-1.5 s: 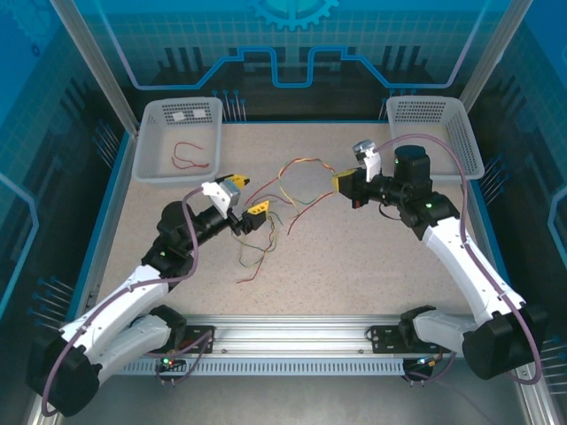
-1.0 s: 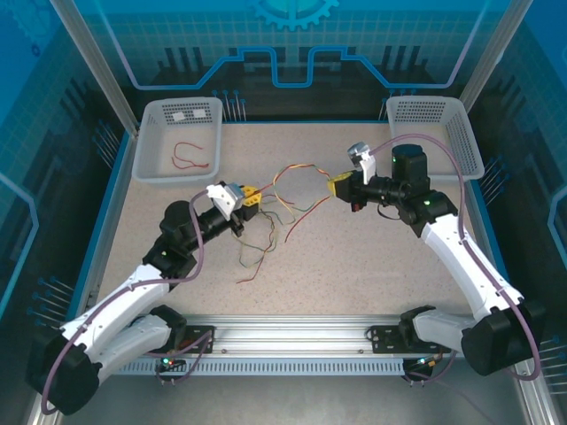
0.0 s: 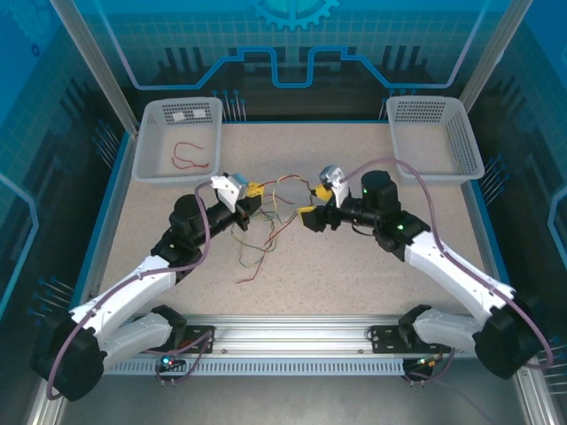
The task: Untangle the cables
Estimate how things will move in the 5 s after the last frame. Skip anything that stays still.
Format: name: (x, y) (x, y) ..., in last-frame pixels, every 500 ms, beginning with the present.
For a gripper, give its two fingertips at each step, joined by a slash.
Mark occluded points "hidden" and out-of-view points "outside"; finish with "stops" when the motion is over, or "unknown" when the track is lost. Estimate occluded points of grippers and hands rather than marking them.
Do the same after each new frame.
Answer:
red cable: (282, 198) (271, 195) (261, 192) (255, 188) (259, 180) (249, 170) (244, 155) (216, 132) (181, 119) (181, 128) (187, 122)
yellow-green twisted cable: (285, 193) (283, 188) (281, 182) (288, 177) (345, 174) (398, 176) (398, 178) stops
robot's left gripper: (263, 187)/(263, 188) (265, 186)/(266, 187) (250, 179)/(252, 179) (230, 177)/(232, 177) (219, 173)/(220, 174) (213, 172)/(214, 173) (204, 143)/(206, 143) (169, 123)/(170, 123) (136, 91)/(138, 90) (153, 104)/(154, 104) (157, 98)/(158, 97)
robot's right gripper: (299, 210)/(312, 193) (267, 201)/(277, 192) (276, 190)/(276, 190) (330, 170)/(330, 170) (385, 171)/(386, 171) (405, 176)/(405, 176) (405, 178)/(405, 178) (404, 178)/(405, 179) (408, 177)/(409, 177) stops

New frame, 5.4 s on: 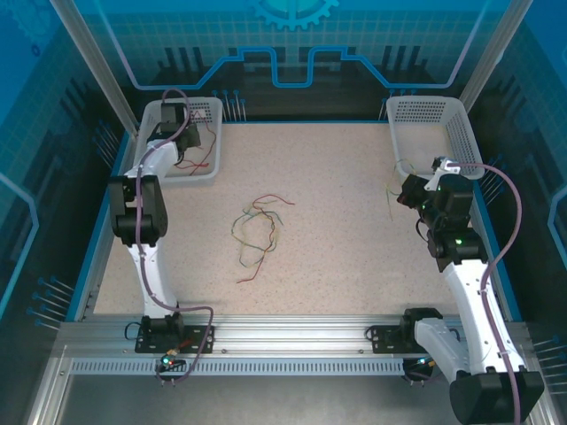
yellow-green twisted cable: (397, 182) (399, 182) (400, 182) (398, 182) (421, 155) (429, 147) (428, 152) (427, 158) stops
robot's left gripper: (184, 136)/(185, 136) (184, 147)/(186, 147) (180, 156)/(192, 154) (164, 130)/(186, 123) (263, 180)/(285, 185) (284, 186)/(306, 195) (278, 189)/(300, 198) (255, 185)/(277, 186) (244, 195)/(268, 192) (249, 206)/(269, 205) (249, 192)/(270, 200)
robot's right gripper: (410, 177)/(410, 177) (410, 177)/(410, 177) (411, 177)/(411, 177) (408, 178)/(408, 178) (417, 150)/(418, 150) (448, 124)/(448, 124) (431, 127)/(444, 132) (421, 118)/(451, 129) (322, 182)/(342, 176) (295, 204)/(313, 199) (299, 200)/(318, 194)

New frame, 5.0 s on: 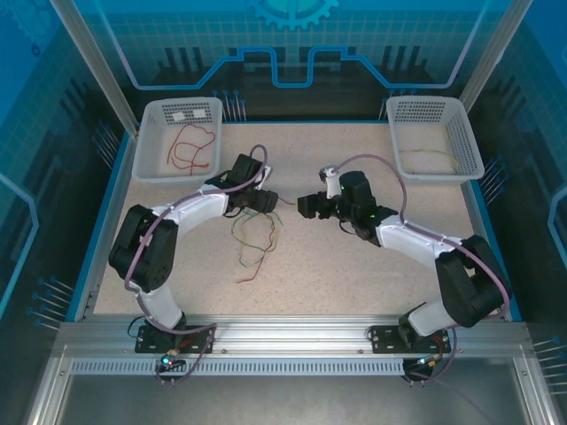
red cable: (266, 234) (266, 234) (266, 233) (266, 228) (271, 210) (280, 193) (287, 200) (287, 208) (283, 206) (295, 211) (293, 205)
yellow cable: (257, 233) (257, 233) (257, 232) (258, 230) (264, 217) (273, 205) (280, 212) (276, 220) (270, 217) (287, 220) (303, 215)
green cable: (255, 233) (255, 233) (256, 233) (258, 231) (266, 219) (276, 206) (282, 215) (280, 223) (274, 220) (292, 223) (302, 218)
robot's left gripper: (249, 192)/(270, 201) (255, 188)/(272, 202) (258, 192)/(268, 203) (263, 196)/(264, 196) (260, 172)/(260, 172) (268, 170)/(269, 170) (281, 170)/(281, 171) (285, 175)/(286, 175) (280, 168)/(280, 168) (287, 178)/(288, 178) (287, 178)/(287, 179)
robot's right gripper: (299, 200)/(318, 194) (304, 197)/(325, 190) (306, 195)/(327, 188) (306, 194)/(327, 187) (297, 200)/(316, 191) (289, 193)/(303, 187) (291, 187)/(305, 182) (283, 181)/(292, 180) (275, 175)/(283, 177) (282, 170)/(282, 170) (322, 169)/(323, 170)

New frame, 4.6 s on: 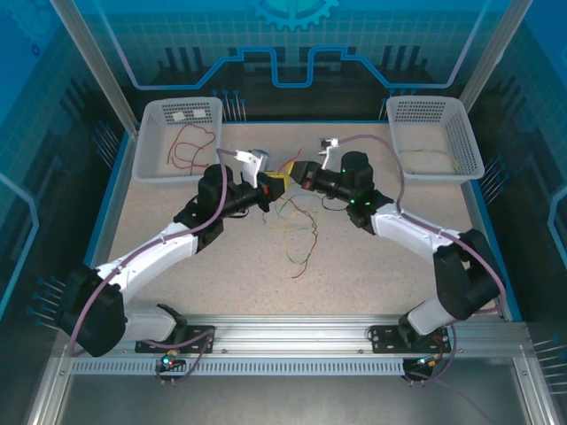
red cable: (299, 212) (291, 203) (283, 193) (247, 184) (243, 190) (259, 206) (263, 207) (264, 207) (258, 205) (253, 203) (246, 201)
yellow cable: (291, 220) (306, 214) (321, 207) (318, 200) (306, 201) (290, 206) (284, 211) (279, 212) (276, 209) (273, 206) (266, 204)
green cable: (297, 224) (303, 216) (310, 209) (303, 200) (294, 203) (283, 214) (278, 218) (274, 220) (269, 217) (264, 215) (257, 215)
robot's left gripper: (287, 178)/(288, 178) (287, 180)/(287, 180) (279, 179)/(279, 179) (247, 171)/(248, 171) (239, 172)/(239, 173) (259, 177)/(260, 178) (266, 178)/(267, 178) (267, 175)/(267, 175) (264, 172)/(265, 172) (260, 173)/(261, 173) (246, 170)/(247, 170)
robot's right gripper: (287, 167)/(288, 167) (332, 171)/(332, 172) (381, 186)/(382, 186) (419, 196)/(420, 197) (412, 197)/(415, 199) (331, 193)/(354, 184) (285, 200)/(301, 181) (278, 187)/(290, 187) (280, 202)/(294, 199) (282, 208)/(286, 207) (287, 208)/(289, 208)

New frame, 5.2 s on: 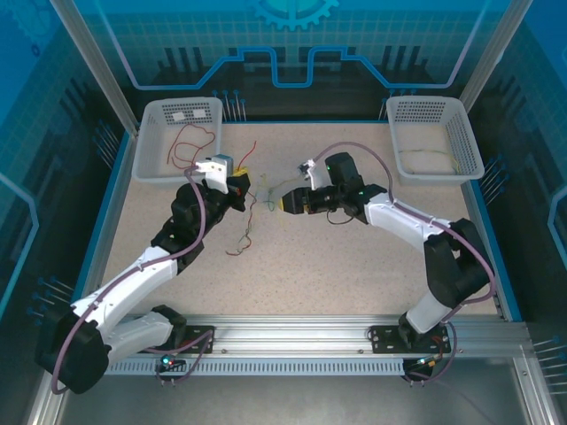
red cable: (245, 201) (245, 201) (245, 200) (245, 201) (245, 200) (244, 193) (241, 184) (242, 182) (243, 181) (224, 186) (209, 181)
yellow cable: (263, 203) (263, 203) (263, 203) (264, 203) (266, 206) (274, 189) (287, 166) (299, 182) (311, 198) (335, 203) (349, 215)
green cable: (254, 216) (254, 216) (254, 215) (254, 216) (256, 216) (263, 196) (271, 172) (271, 189) (271, 206) (286, 212) (306, 233)
robot's left gripper: (246, 170)/(247, 170) (247, 170)/(247, 170) (247, 172)/(248, 172) (247, 173)/(248, 173) (247, 174)/(248, 174) (230, 170)/(231, 170) (213, 170)/(214, 170) (201, 172)/(201, 172) (190, 172)/(190, 172) (175, 175)/(176, 175) (182, 175)/(183, 175)
robot's right gripper: (280, 205)/(290, 205) (270, 204)/(283, 206) (280, 194)/(297, 195) (264, 208)/(276, 206) (266, 211)/(267, 210) (301, 200)/(302, 200) (365, 186)/(365, 186) (409, 191)/(409, 191) (437, 199)/(437, 199) (462, 210)/(462, 211) (460, 210)/(461, 211)

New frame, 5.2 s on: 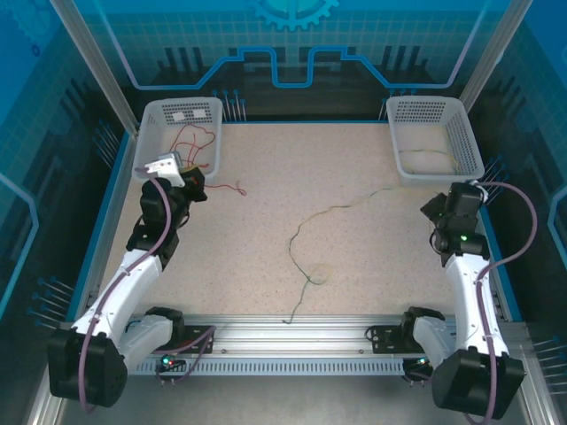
red cable: (208, 175) (199, 160) (192, 127) (191, 128) (192, 140) (193, 151) (192, 154) stops
yellow cable: (349, 223) (337, 219) (333, 218) (333, 218) (333, 218) (333, 218) (325, 216) (315, 213) (312, 206) (318, 199) (325, 197)
green cable: (313, 248) (300, 246) (298, 245) (298, 245) (298, 245) (298, 245) (290, 243) (281, 240) (282, 236) (290, 232) (299, 231)
robot's left gripper: (196, 168)/(197, 167) (181, 145)/(181, 145) (163, 101)/(164, 101) (127, 74)/(128, 73) (138, 90)/(139, 90) (180, 125)/(181, 125) (185, 144)/(187, 144) (168, 135)/(193, 130) (168, 116)/(190, 111) (242, 173)/(263, 174) (257, 234)/(282, 231)
robot's right gripper: (441, 203)/(442, 203) (425, 200)/(426, 201) (421, 201)/(422, 201) (421, 199)/(422, 199) (421, 199)/(422, 199) (422, 199)/(422, 199) (406, 197)/(407, 197) (397, 188)/(397, 188) (394, 168)/(394, 168) (394, 159)/(394, 159) (409, 162)/(409, 163)

